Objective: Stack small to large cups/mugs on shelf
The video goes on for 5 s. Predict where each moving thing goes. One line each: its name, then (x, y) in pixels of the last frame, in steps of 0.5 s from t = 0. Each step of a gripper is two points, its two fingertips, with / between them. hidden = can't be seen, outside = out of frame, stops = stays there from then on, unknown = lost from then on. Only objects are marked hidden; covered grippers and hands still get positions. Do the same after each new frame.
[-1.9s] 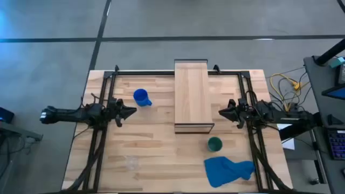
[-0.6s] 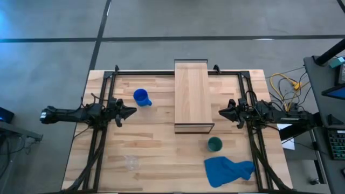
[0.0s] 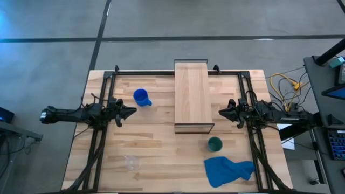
robot's left gripper: (137, 110)/(137, 110) (137, 109)/(137, 109) (135, 104)/(135, 104) (133, 107)/(133, 108) (131, 95)/(131, 96) (130, 95)/(130, 96) (137, 101)/(137, 102) (138, 105)/(138, 106) (124, 128)/(124, 129) (131, 150)/(131, 151) (132, 158)/(132, 159)
robot's right gripper: (220, 113)/(219, 112) (220, 112)/(219, 111) (220, 106)/(219, 106) (227, 101)/(226, 100) (230, 95)/(230, 94) (229, 86)/(229, 85) (214, 84)/(215, 82) (211, 87)/(212, 86) (206, 91)/(207, 89) (201, 93)/(202, 91) (201, 93)/(202, 91)

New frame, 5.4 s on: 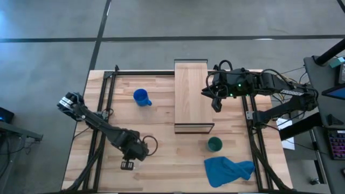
clear plastic cup: (132, 163) (132, 163) (132, 163) (132, 163) (133, 162) (135, 157) (142, 128) (159, 97) (180, 74) (186, 70) (187, 69)
robot's left gripper: (134, 156)/(134, 157) (135, 155)/(134, 157) (134, 156)/(134, 157) (135, 157)/(135, 158) (135, 157)/(135, 158) (135, 157)/(135, 157) (132, 128)/(132, 128) (157, 81)/(157, 81) (182, 66)/(182, 66) (184, 63)/(184, 63) (182, 62)/(182, 62)
robot's right gripper: (201, 93)/(202, 91) (201, 93)/(202, 91) (201, 93)/(202, 91) (201, 93)/(202, 91) (201, 93)/(202, 91) (201, 93)/(202, 91) (201, 93)/(202, 91) (202, 91)/(202, 90) (208, 76)/(210, 75) (202, 66)/(203, 66) (198, 69)/(199, 69)

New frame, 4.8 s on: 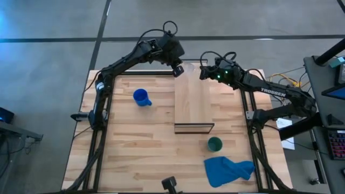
robot's left gripper: (181, 61)/(181, 61) (181, 63)/(181, 63) (183, 62)/(183, 62) (185, 62)/(185, 62) (184, 64)/(184, 64) (187, 63)/(187, 63) (188, 63)/(188, 63) (190, 62)/(190, 62) (188, 61)/(188, 61) (186, 60)/(186, 60) (185, 61)/(185, 61)
robot's right gripper: (200, 67)/(201, 67) (192, 71)/(193, 71) (192, 71)/(194, 71) (194, 74)/(195, 74) (195, 78)/(197, 77) (195, 77)/(197, 77) (195, 77)/(197, 77) (196, 77)/(197, 77) (193, 78)/(194, 77) (191, 79)/(192, 78) (193, 77)/(195, 76)

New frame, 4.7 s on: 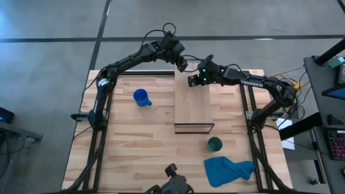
robot's left gripper: (186, 60)/(186, 60) (185, 61)/(185, 61) (186, 62)/(186, 62) (186, 62)/(186, 62) (187, 61)/(187, 62) (187, 58)/(188, 60) (182, 62)/(183, 64) (161, 89)/(162, 91) (150, 98)/(151, 100) (149, 97)/(150, 99) (147, 94)/(148, 96)
robot's right gripper: (191, 80)/(193, 80) (194, 76)/(195, 76) (193, 77)/(195, 77) (193, 76)/(194, 76) (193, 76)/(194, 76) (195, 78)/(196, 78) (201, 84)/(203, 84) (217, 108)/(218, 107) (215, 121)/(216, 120) stops

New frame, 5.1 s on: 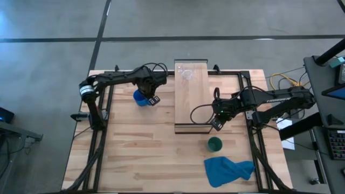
blue mug: (142, 98) (141, 98) (146, 96) (163, 92) (181, 88) (187, 88) (189, 90) (189, 88) (189, 86) stops
robot's left gripper: (146, 95)/(148, 96) (145, 96)/(146, 97) (147, 99)/(147, 99) (155, 95)/(155, 95) (173, 91)/(173, 91) (181, 90)/(181, 90) (182, 93)/(182, 93) (184, 92)/(184, 92) stops
robot's right gripper: (215, 122)/(216, 121) (215, 122)/(216, 121) (215, 122)/(216, 121) (214, 119)/(215, 117) (212, 98)/(214, 97) (204, 86)/(205, 85) (202, 86)/(203, 86) (198, 88)/(199, 88) (197, 89)/(198, 89) (197, 88)/(199, 88) (199, 87)/(201, 87)

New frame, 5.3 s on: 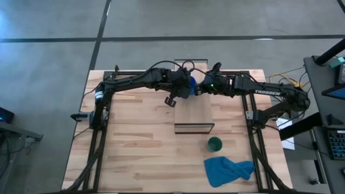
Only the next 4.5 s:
robot's left gripper: (185, 90)/(185, 90) (186, 89)/(186, 90) (188, 87)/(187, 89) (187, 90)/(186, 91) (169, 94)/(169, 96) (166, 94)/(166, 96) stops
robot's right gripper: (198, 86)/(200, 85) (198, 85)/(199, 85) (198, 86)/(199, 86) (202, 99)/(203, 99) (219, 131)/(220, 130) (220, 138)/(222, 137) (219, 140)/(221, 139) (220, 141)/(221, 139) (220, 140)/(220, 140) (216, 137)/(216, 137)

